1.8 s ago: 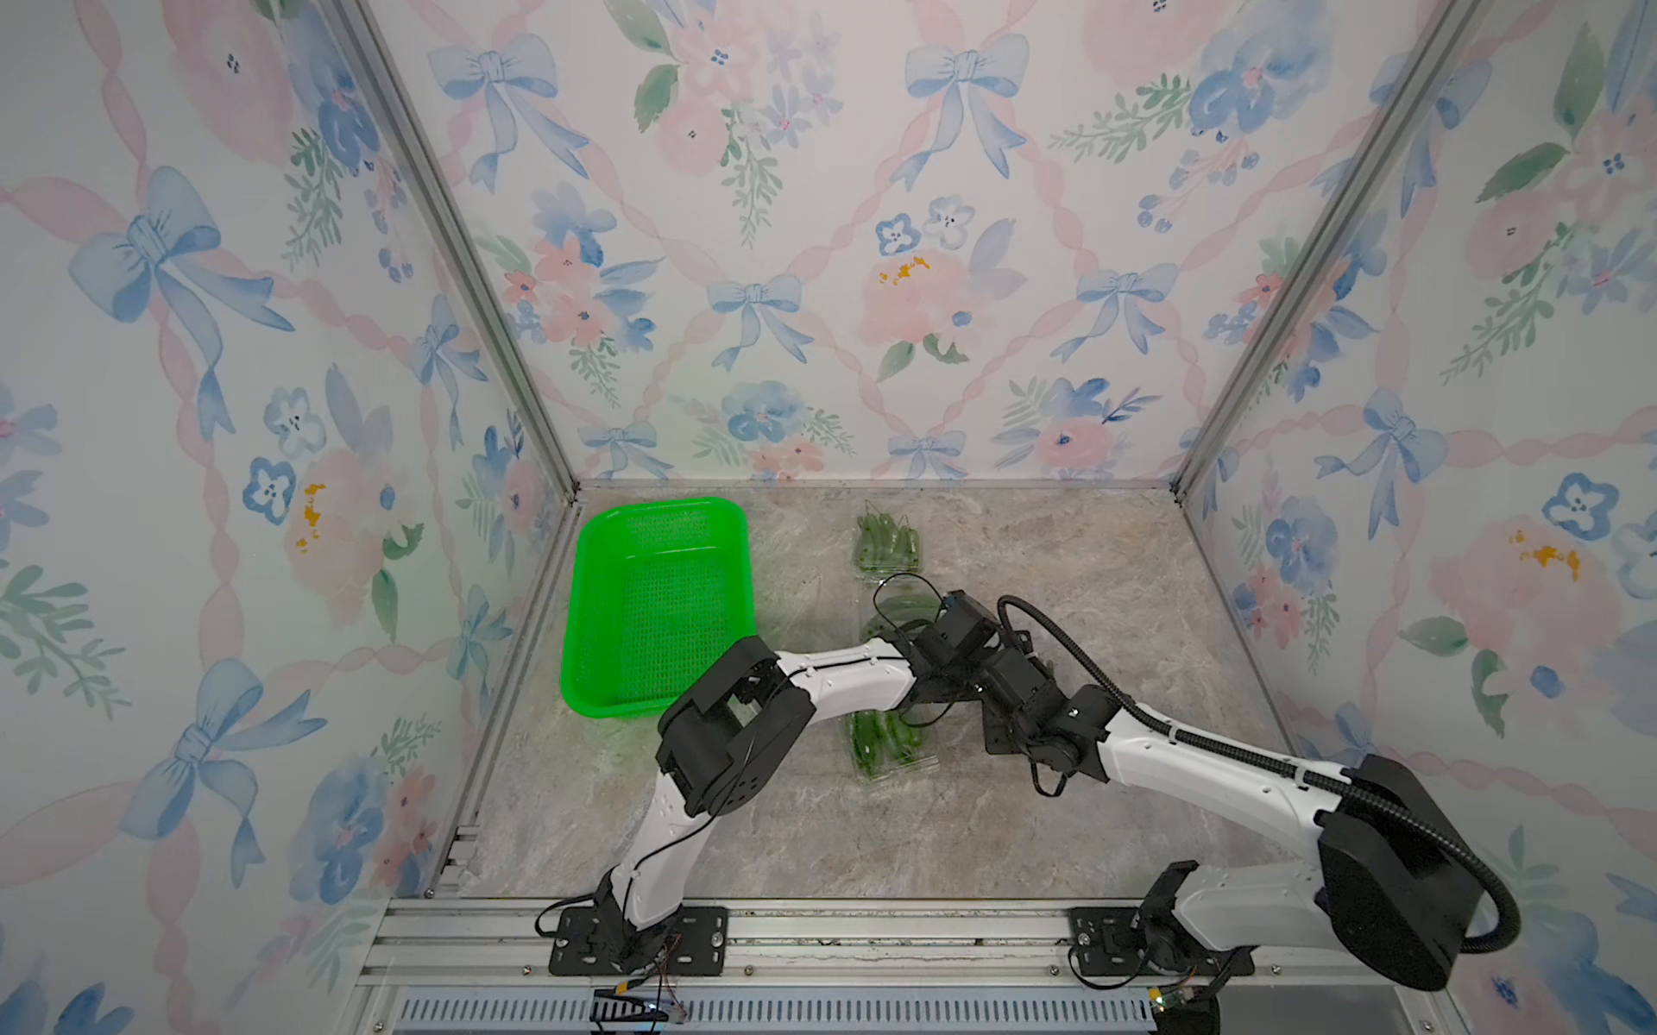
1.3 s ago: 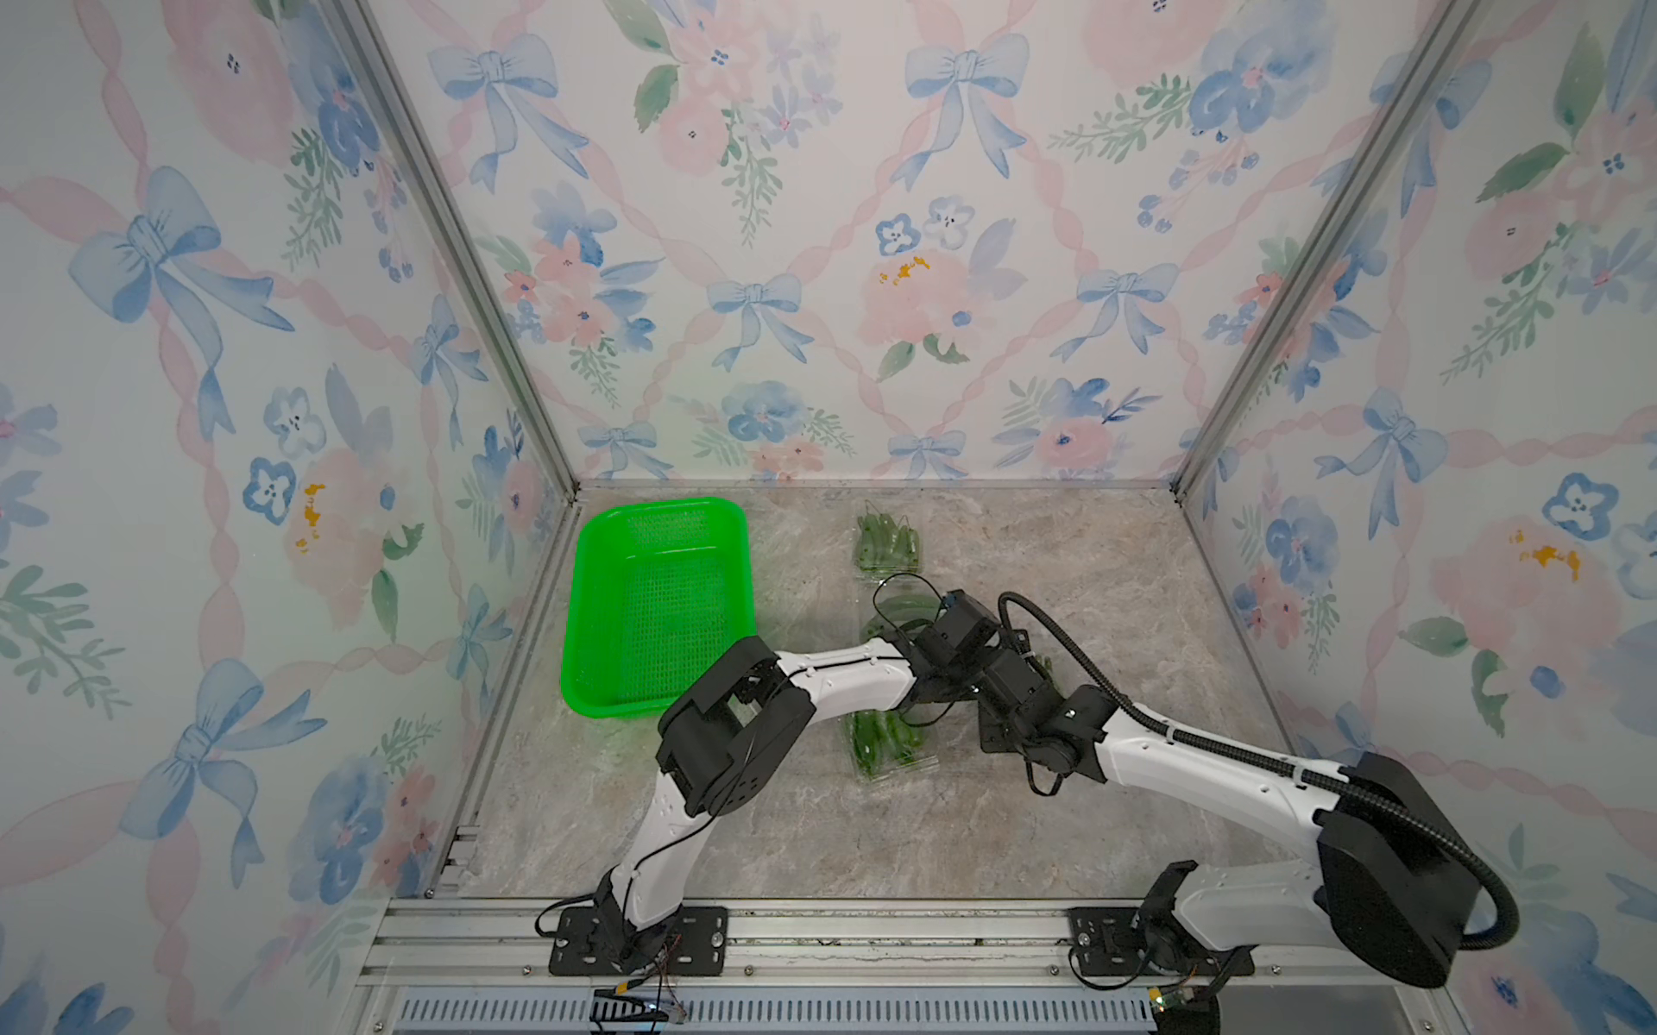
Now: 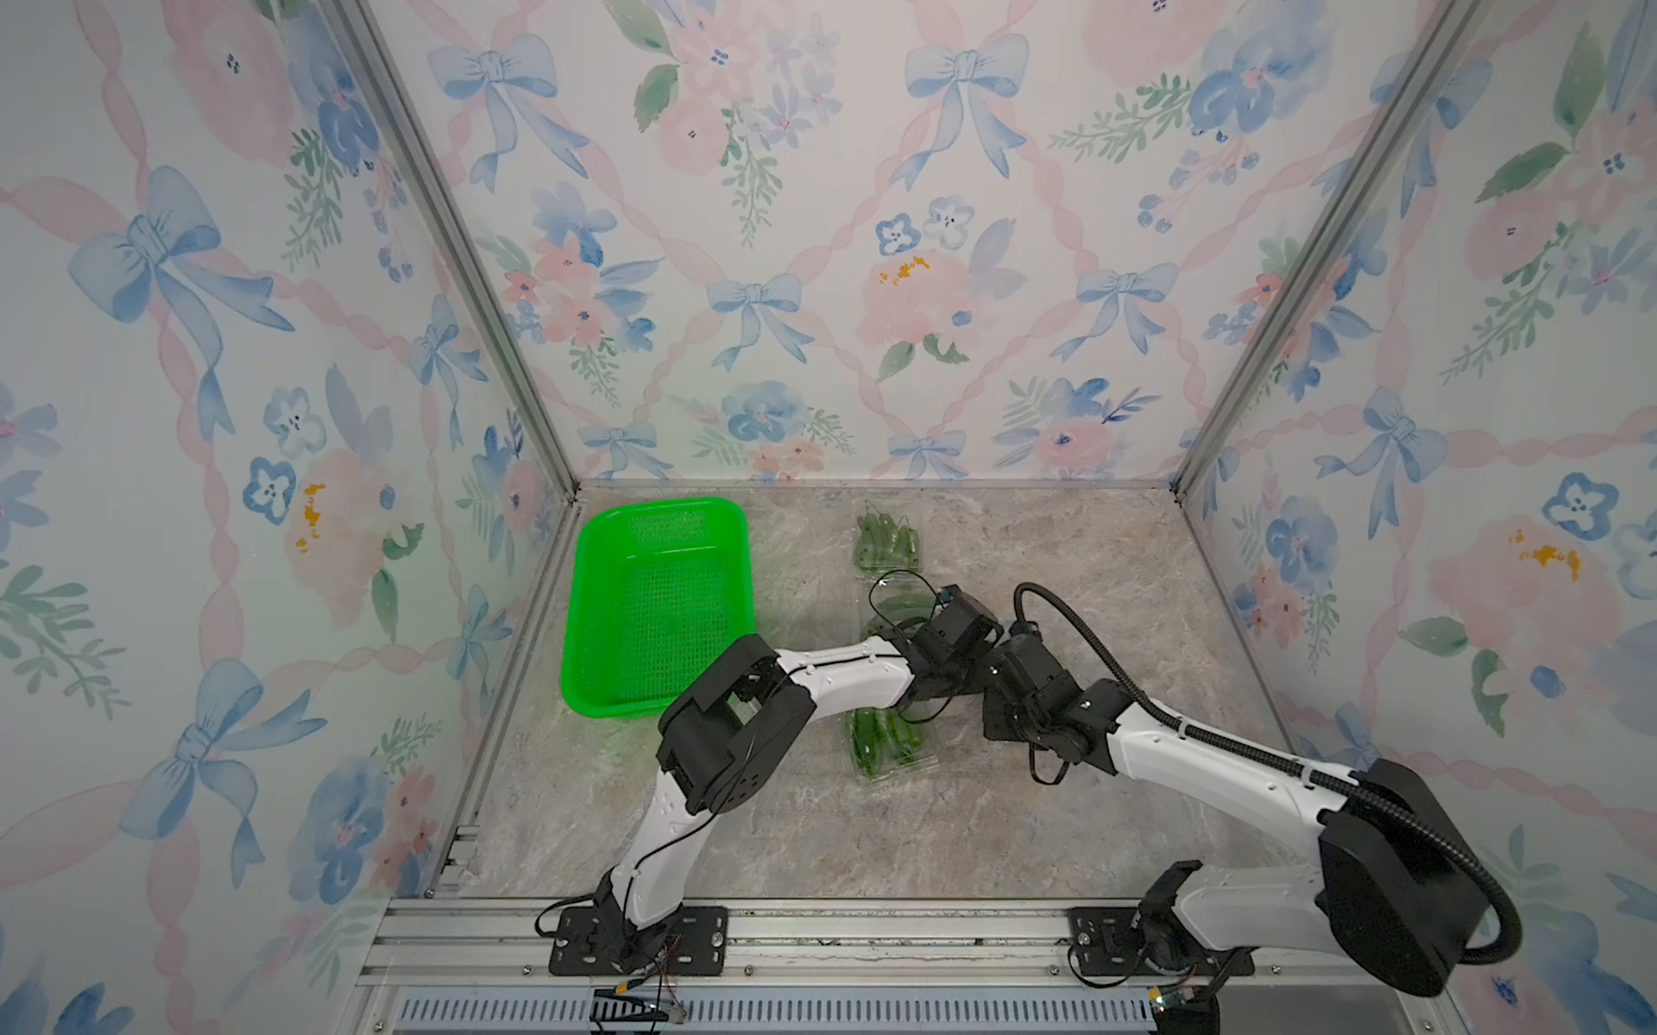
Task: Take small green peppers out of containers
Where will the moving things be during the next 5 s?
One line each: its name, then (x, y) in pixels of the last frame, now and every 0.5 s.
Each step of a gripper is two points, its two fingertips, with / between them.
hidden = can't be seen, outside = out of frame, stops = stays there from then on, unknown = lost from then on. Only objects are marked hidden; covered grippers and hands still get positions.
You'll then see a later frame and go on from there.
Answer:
clear plastic clamshell container: (1020, 699) (1022, 703) (1026, 710) (1031, 718) (1035, 726) (1029, 734) (1024, 741) (1020, 745) stops
small green pepper: hidden (1004, 701) (1004, 702) (1003, 703) (1001, 704) (997, 709) (994, 716) (992, 731) (984, 735) stops
small green pepper: hidden hidden hidden hidden (1025, 723) (1019, 728) (1011, 734) (1000, 740) (992, 742) stops
small green pepper: hidden hidden hidden hidden (994, 710) (989, 714) (985, 717) (979, 717) (971, 717) (961, 709) (959, 708)
small green pepper: hidden hidden hidden hidden (1046, 695) (1043, 703) (1038, 710) (1031, 714) (1028, 724) stops
robot's left gripper: (986, 675)/(986, 675) (985, 676)/(985, 676) (992, 684)/(992, 684) (989, 684)/(989, 684) (971, 689)/(981, 689) (964, 681)/(986, 679) (983, 680)/(1008, 683) (982, 703)/(1005, 706) (985, 706)/(1009, 709) (975, 699)/(998, 702) (970, 693)/(990, 695)
robot's right gripper: (999, 708)/(1005, 708) (1007, 706)/(1008, 706) (1041, 693)/(1042, 693) (1058, 677)/(1077, 683) (1103, 652)/(1150, 673) (1108, 650)/(1157, 673) (1072, 651)/(1119, 671) (1064, 657)/(1110, 676) stops

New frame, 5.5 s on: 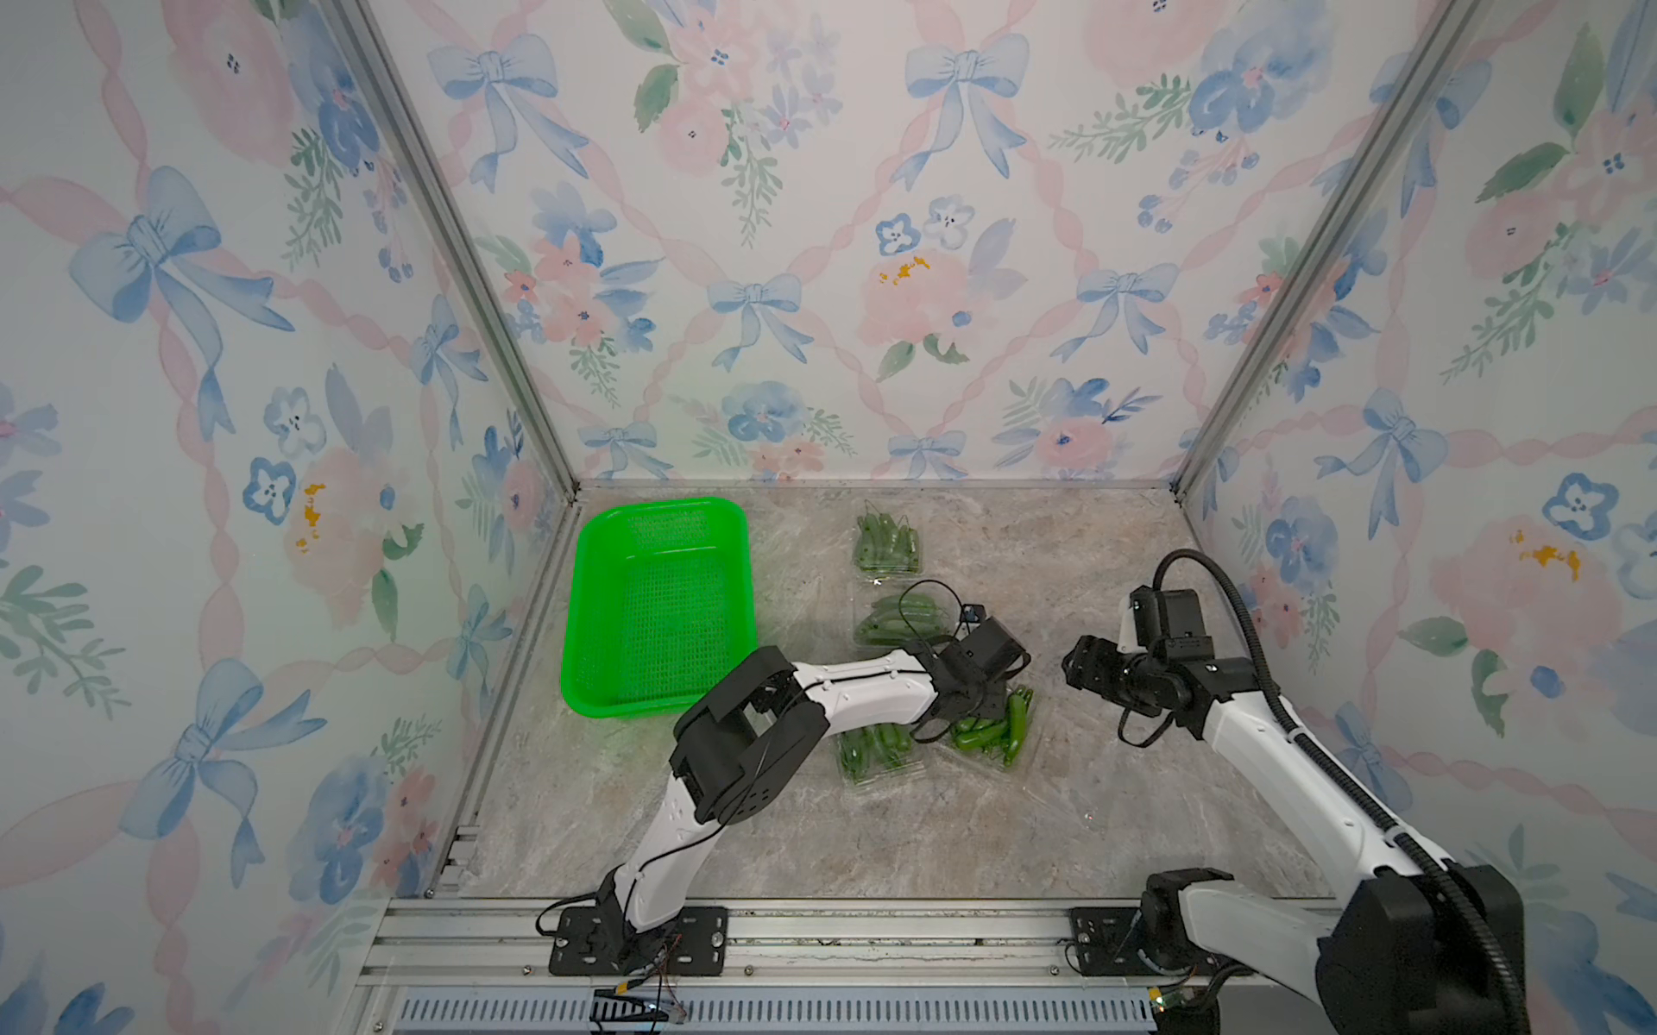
small green pepper: (976, 732) (976, 730) (979, 722) (981, 714) (944, 669) (836, 594) (739, 599) (705, 616) (698, 625) stops
small green pepper: (984, 737) (984, 735) (986, 727) (986, 719) (949, 676) (842, 599) (747, 606) (718, 626) (715, 641) stops
robot's left gripper: (976, 693)/(990, 694) (979, 691)/(987, 692) (983, 675)/(991, 676) (987, 664)/(995, 665) (965, 619)/(972, 619) (811, 523)/(819, 521) (701, 545)/(708, 543) (696, 590)/(704, 587) (689, 593)/(712, 585) (901, 595)/(927, 601) (967, 670)/(992, 682)
robot's right gripper: (1065, 663)/(1109, 681) (1063, 661)/(1106, 678) (1060, 658)/(1103, 676) (1060, 657)/(1103, 675) (1056, 654)/(1099, 671) (1049, 647)/(1091, 663) (1043, 650)/(1085, 665) (1041, 651)/(1084, 666) (1039, 652)/(1082, 667) (1026, 664)/(1068, 680) (1034, 690)/(1074, 710)

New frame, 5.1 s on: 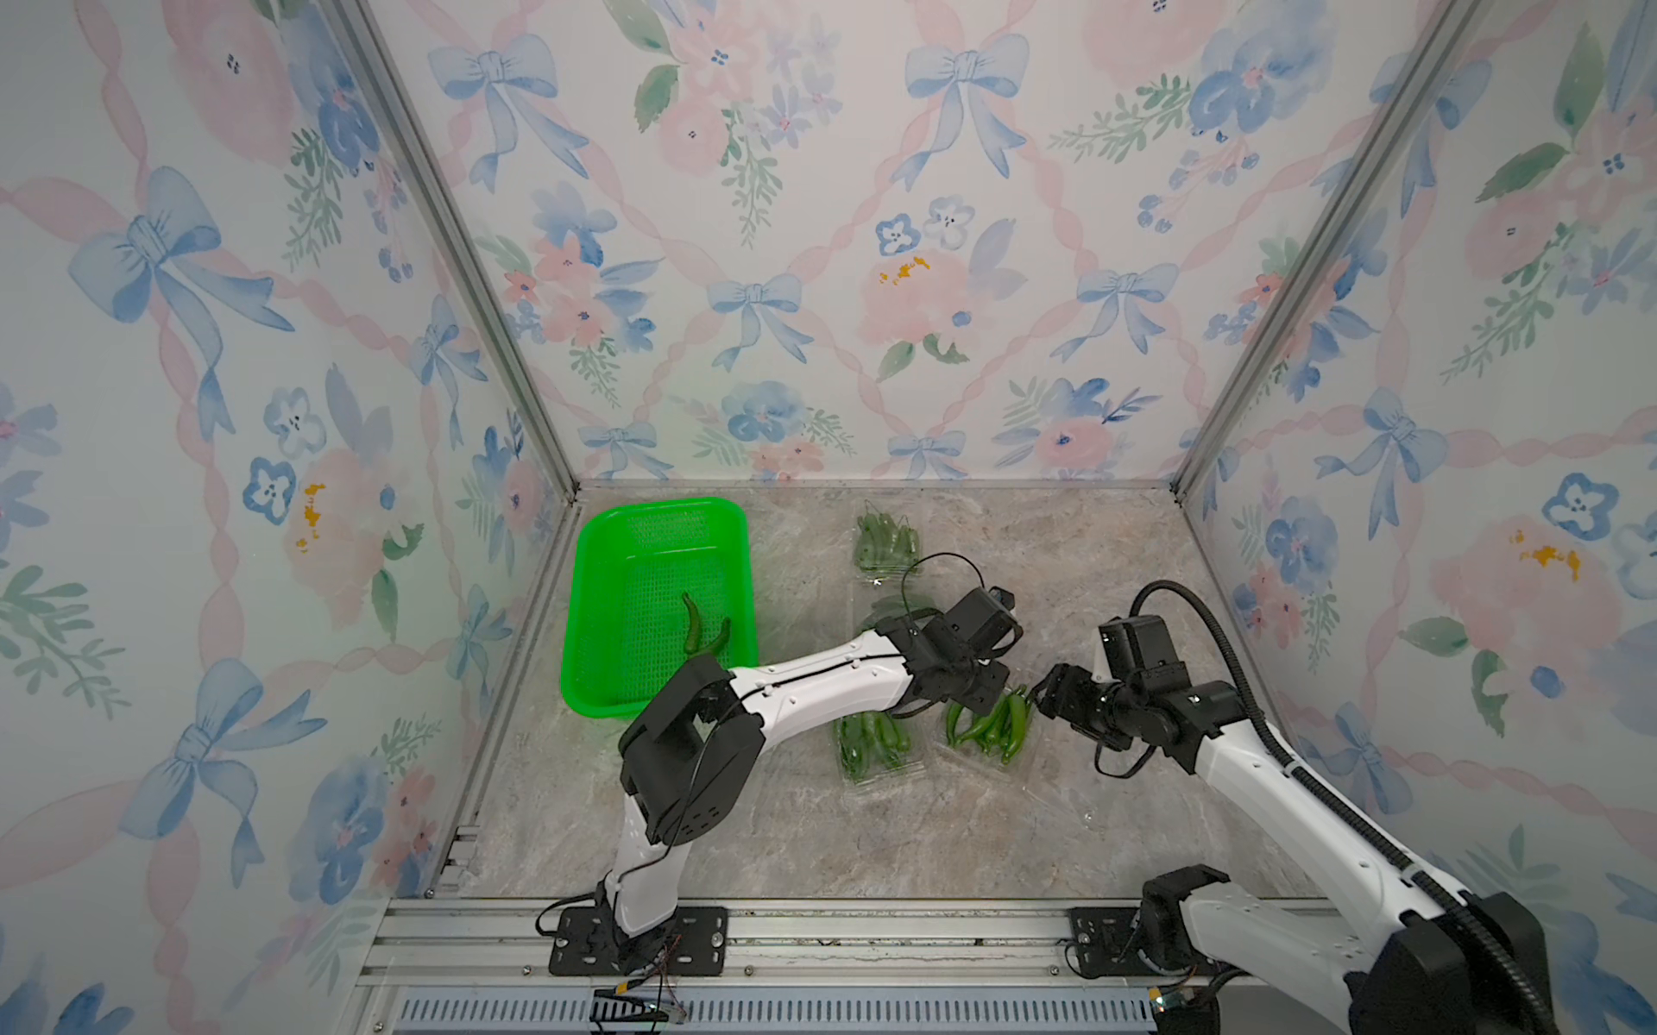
small green pepper: (992, 717) (992, 717) (992, 717) (994, 715) (1000, 706) (920, 616) (821, 579) (748, 604) (703, 617) stops
robot's left gripper: (974, 675)/(998, 688) (979, 710)/(1003, 725) (983, 715)/(1003, 728) (983, 714)/(991, 718) (994, 693)/(1002, 697) (930, 610)/(939, 613) (708, 566)/(716, 564) (675, 626)/(696, 618) (696, 617)/(726, 609) (902, 607)/(934, 617) (967, 665)/(996, 686)
robot's right gripper: (1034, 694)/(1073, 715) (1047, 688)/(1085, 713) (1049, 689)/(1086, 713) (1047, 688)/(1083, 712) (1038, 673)/(1074, 696) (987, 608)/(1017, 628) (828, 591)/(857, 597) (762, 626)/(791, 628) (805, 634)/(839, 633) (944, 638)/(981, 648) (1050, 672)/(1090, 697)

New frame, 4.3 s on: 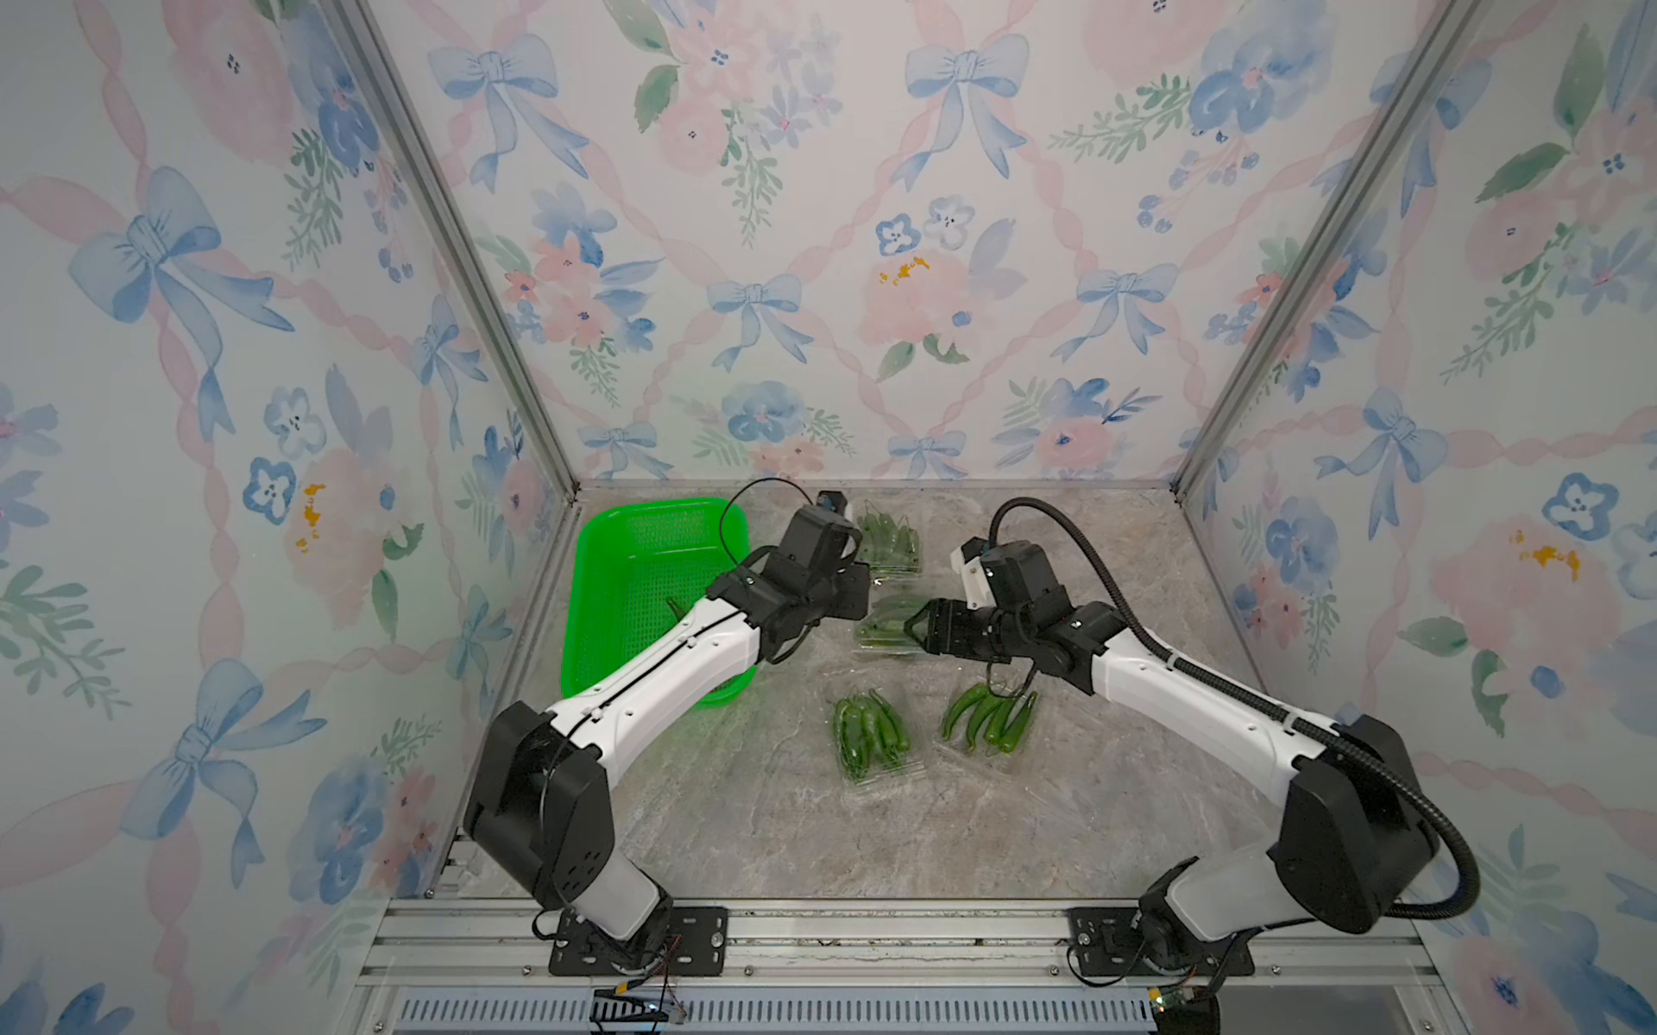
small green pepper: (958, 706) (958, 706) (958, 706) (958, 706) (960, 709) (962, 712) (962, 713) (932, 687) (847, 622) (700, 640) (677, 663)
robot's left gripper: (837, 580)/(870, 583) (955, 655)/(984, 673) (964, 688)/(991, 708) (973, 698)/(998, 718) (985, 703)/(1004, 717) (978, 699)/(995, 709) (981, 703)/(990, 708) (990, 676)/(999, 681) (917, 589)/(928, 592) (700, 585)/(710, 582) (670, 632)/(693, 623)
robot's right gripper: (906, 628)/(942, 635) (1024, 654)/(1064, 674) (1058, 677)/(1097, 704) (1054, 679)/(1093, 706) (1055, 679)/(1094, 705) (1058, 677)/(1096, 703) (1058, 678)/(1096, 704) (1047, 659)/(1084, 684) (957, 597)/(993, 613) (835, 616)/(872, 621) (814, 644)/(851, 643)

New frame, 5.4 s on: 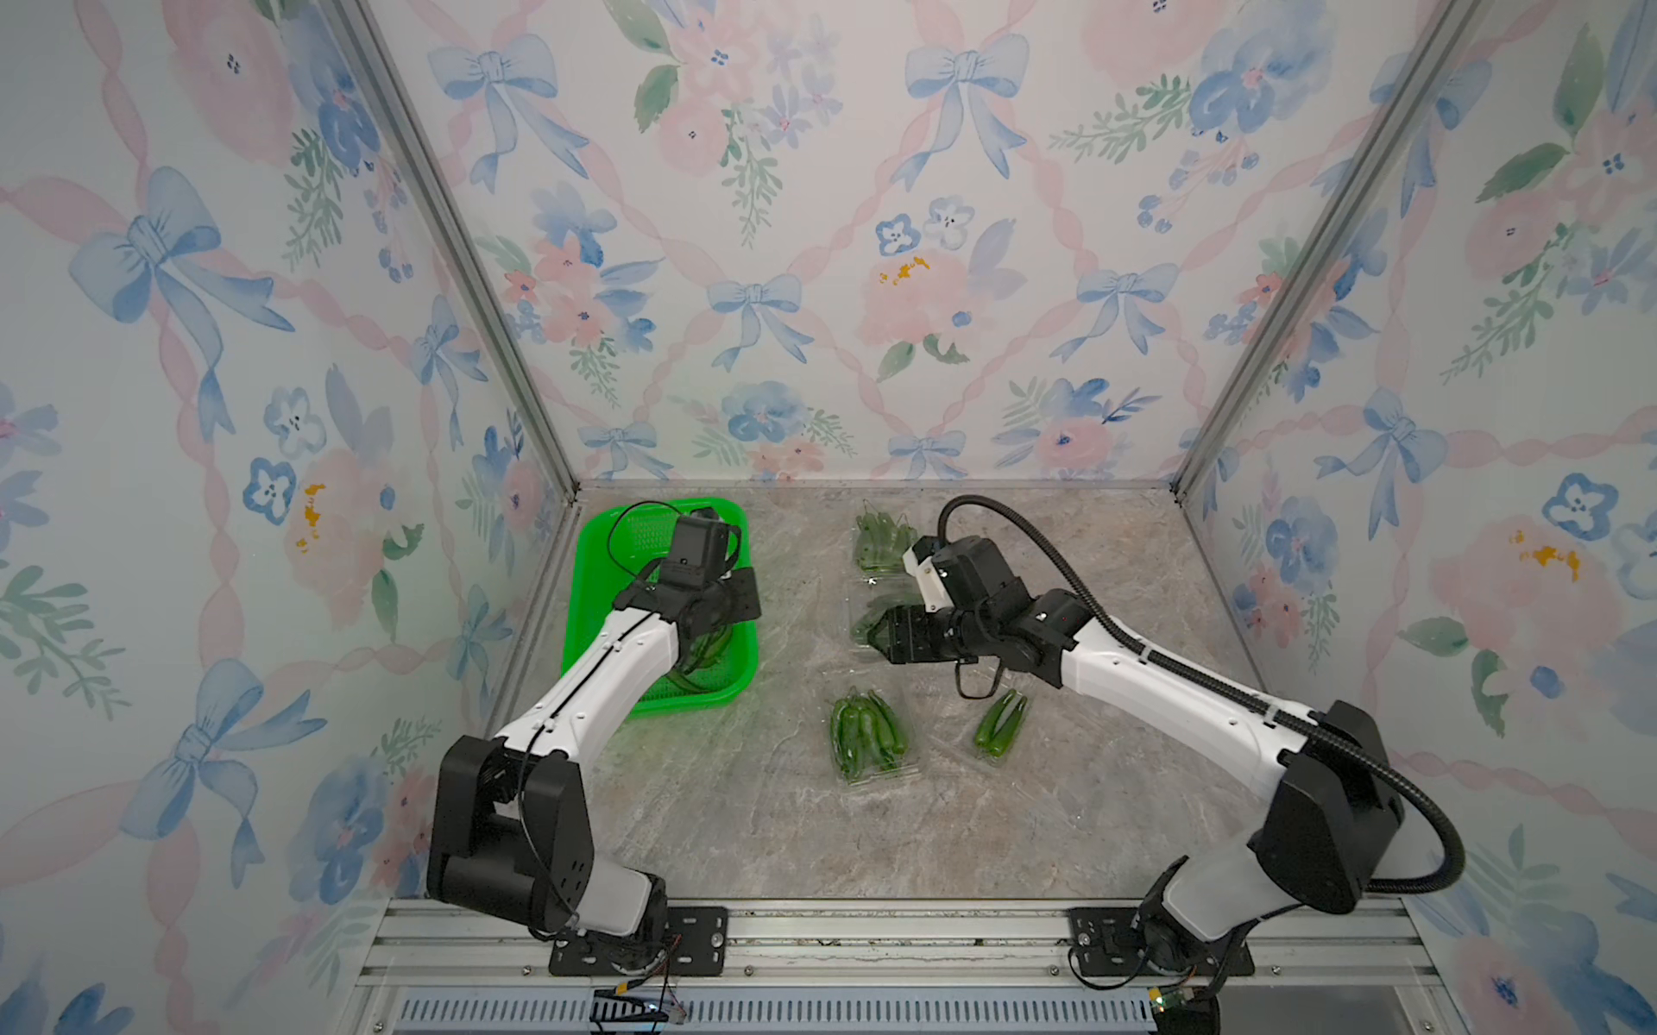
small green pepper: (1004, 727) (1004, 727) (1003, 729) (1001, 731) (999, 732) (981, 705) (870, 628) (739, 561) (698, 618) (706, 626) hidden
robot's left gripper: (725, 597)/(756, 591) (900, 628)/(931, 638) (930, 650)/(961, 662) (898, 648)/(928, 657) (877, 632)/(907, 638) (839, 612)/(871, 615) (722, 568)/(760, 560) (622, 610)/(655, 588) (633, 632)/(665, 611) (655, 639)/(686, 618) (760, 649)/(796, 640)
robot's right gripper: (872, 636)/(911, 635) (967, 679)/(1006, 691) (966, 716)/(1003, 730) (960, 720)/(993, 733) (965, 727)/(988, 735) (965, 705)/(974, 707) (873, 576)/(882, 576) (726, 582)/(735, 579) (698, 630)/(708, 628) (703, 635)/(731, 627) (899, 641)/(933, 639)

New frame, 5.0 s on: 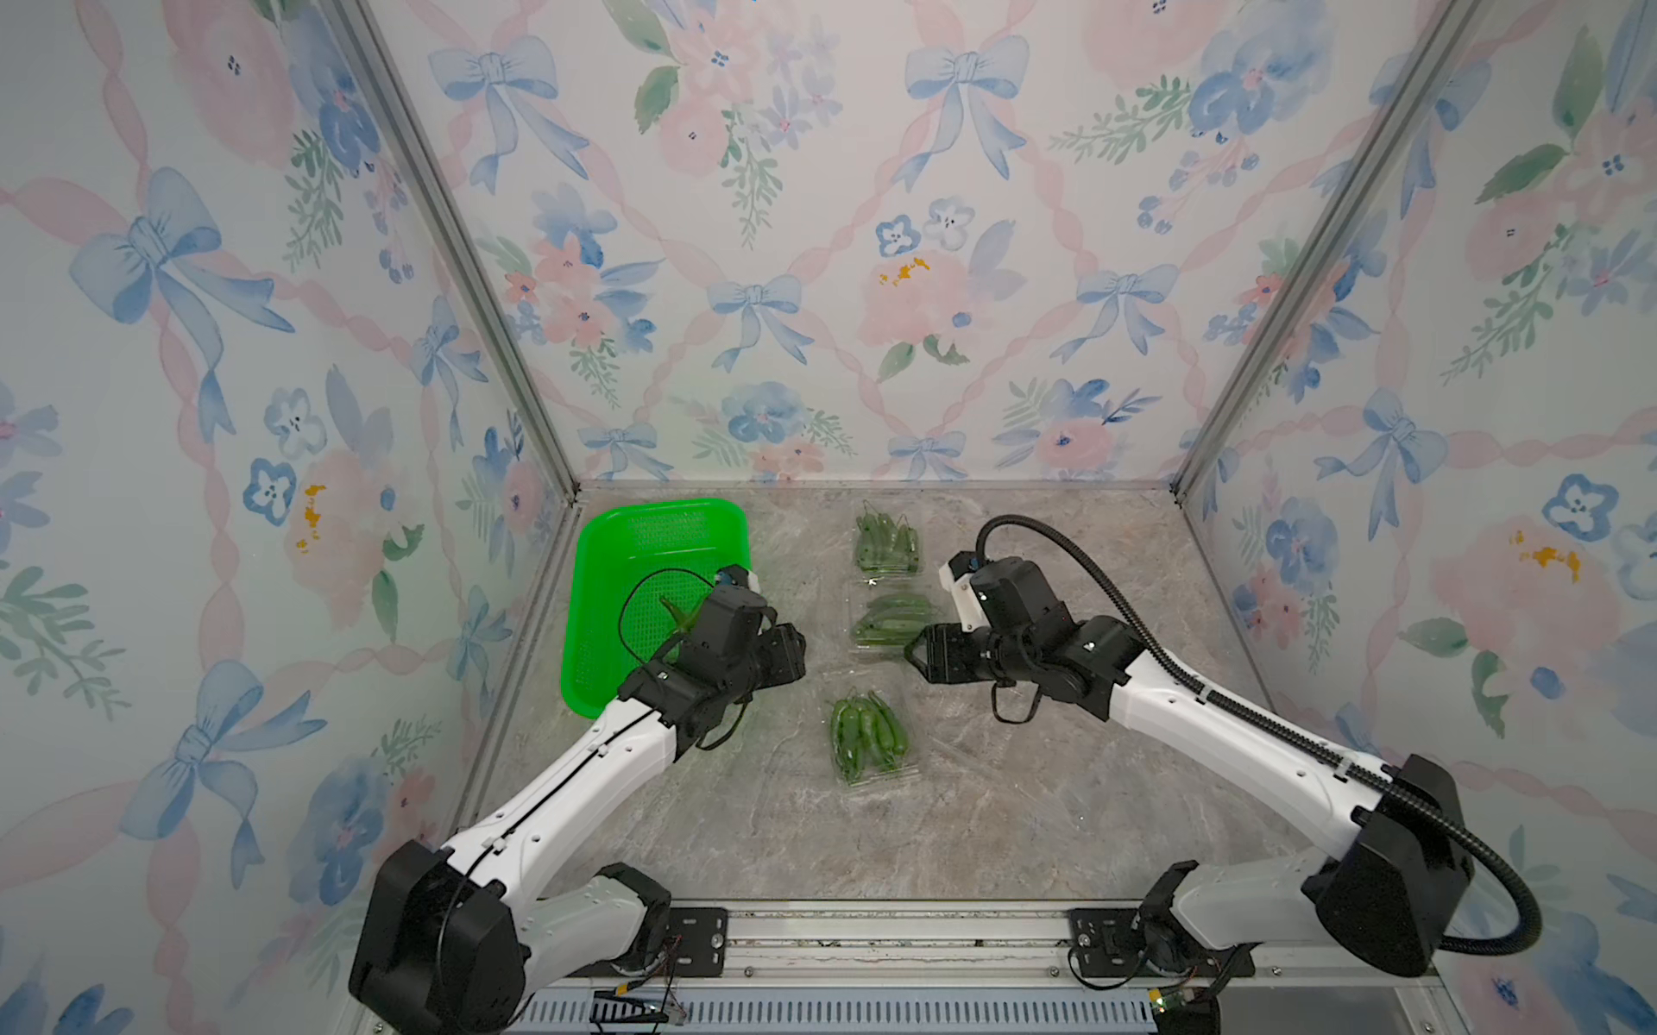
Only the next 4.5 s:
clear plastic clamshell container: (1002, 750) (1002, 750) (1002, 750) (1004, 717) (1010, 642) stops
robot's left gripper: (768, 650)/(803, 641) (813, 667)/(851, 663) (797, 671)/(836, 665) (800, 672)/(838, 667) (803, 680)/(841, 674) (806, 692)/(843, 687) (803, 674)/(840, 670) (812, 660)/(847, 657) stops
robot's right gripper: (906, 652)/(940, 650) (947, 747)/(975, 747) (934, 788)/(960, 788) (970, 749)/(998, 754) (990, 672)/(1017, 679) (970, 642)/(998, 648) (913, 744)/(943, 744) (906, 770)/(937, 771) (898, 780)/(930, 782) (895, 782)/(928, 785)

